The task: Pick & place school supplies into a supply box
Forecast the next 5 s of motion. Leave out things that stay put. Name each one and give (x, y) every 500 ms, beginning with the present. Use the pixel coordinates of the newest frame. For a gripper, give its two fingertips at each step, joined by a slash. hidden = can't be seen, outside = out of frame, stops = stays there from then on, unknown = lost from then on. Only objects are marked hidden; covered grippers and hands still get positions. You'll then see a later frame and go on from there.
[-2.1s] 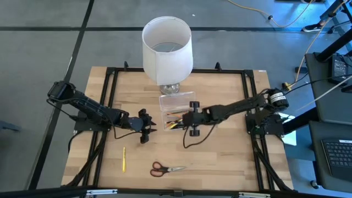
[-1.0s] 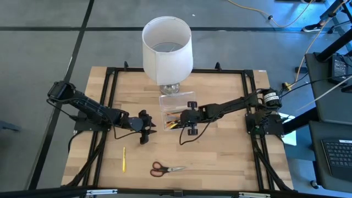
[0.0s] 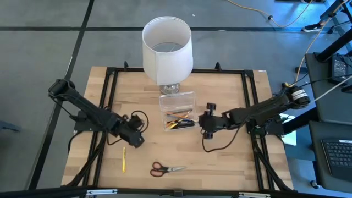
robot's left gripper: (139, 130)/(142, 134) (120, 158)/(125, 159) (121, 165)/(126, 166) (120, 166)/(125, 167) (122, 166)/(124, 167) (123, 165)/(125, 166) (124, 165)/(125, 165) (128, 162)/(129, 163) (148, 148)/(149, 149) (165, 130)/(165, 131) (169, 119)/(170, 120)

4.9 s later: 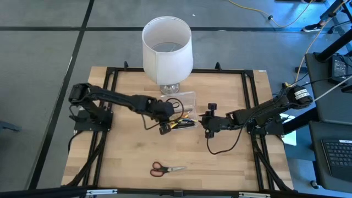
robot's left gripper: (169, 120)/(170, 121) (172, 119)/(173, 121) (170, 122)/(171, 124) (170, 120)/(171, 123) (171, 115)/(172, 119) (164, 139)/(164, 143) (164, 151)/(164, 157) (163, 153)/(161, 164) (157, 164)/(156, 174) stops

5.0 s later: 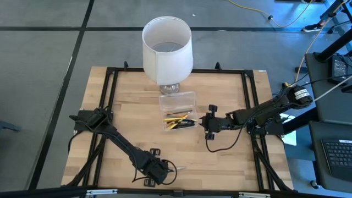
red-handled scissors: (166, 169) (166, 167) (168, 145) (174, 118) (177, 121) stops
robot's left gripper: (158, 167)/(157, 172) (157, 167)/(157, 170) (162, 146)/(162, 148) (167, 120)/(168, 122) (171, 122)/(171, 124) (170, 123)/(171, 125) (170, 122)/(170, 126) (166, 121)/(167, 125) (163, 115)/(164, 120) (153, 112)/(154, 115) (150, 98)/(151, 99)
robot's right gripper: (199, 124)/(199, 119) (199, 124)/(199, 119) (199, 124)/(199, 119) (199, 123)/(200, 119) (199, 123)/(200, 119) (199, 123)/(200, 119) (199, 123)/(200, 119) (199, 123)/(200, 119) (198, 123)/(198, 119) (198, 122)/(199, 117) (200, 105)/(201, 101)

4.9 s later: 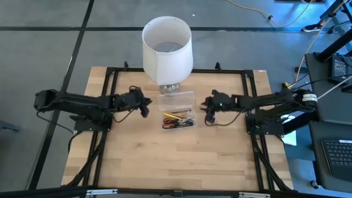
clear plastic supply box with hinged lid: (178, 111) (178, 111) (178, 111) (178, 111) (178, 112) (178, 114) (178, 116) (179, 120) (179, 124) stops
robot's left gripper: (151, 100)/(152, 101) (152, 96)/(153, 96) (155, 97)/(156, 98) (160, 96)/(161, 97) (162, 95)/(162, 96) (164, 97)/(165, 98) (166, 100)/(166, 101) (166, 108)/(166, 109) (167, 117)/(167, 118) (166, 123)/(166, 124) (168, 125)/(168, 126)
robot's right gripper: (200, 109)/(201, 105) (199, 96)/(200, 92) (200, 93)/(201, 89) (198, 90)/(200, 86) (195, 87)/(196, 84) (192, 90)/(193, 86) (191, 97)/(191, 93) (194, 108)/(193, 104) (194, 118)/(192, 114) (193, 121)/(191, 117) (191, 123)/(190, 119)

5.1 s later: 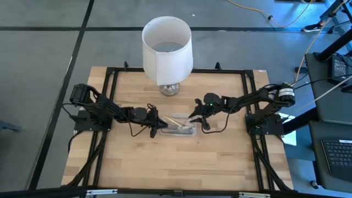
robot's left gripper: (168, 125)/(168, 126) (168, 125)/(168, 126) (168, 125)/(168, 126) (168, 125)/(168, 126) (168, 125)/(168, 126) (169, 125)/(168, 126) (169, 125)/(168, 126) (171, 120)/(170, 126) (174, 118)/(174, 125) (171, 119)/(172, 125) (171, 120)/(171, 124)

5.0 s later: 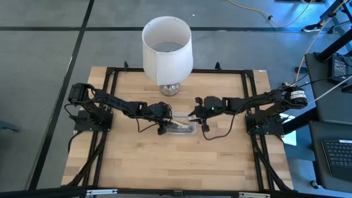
robot's right gripper: (189, 122)/(188, 117) (186, 137)/(185, 132) (179, 136)/(179, 131) (176, 143)/(176, 138) (178, 138)/(178, 134) (176, 139)/(177, 135) (176, 140)/(177, 135) (177, 139)/(177, 138) (177, 140)/(177, 140) (178, 135)/(178, 135) (178, 132)/(178, 132)

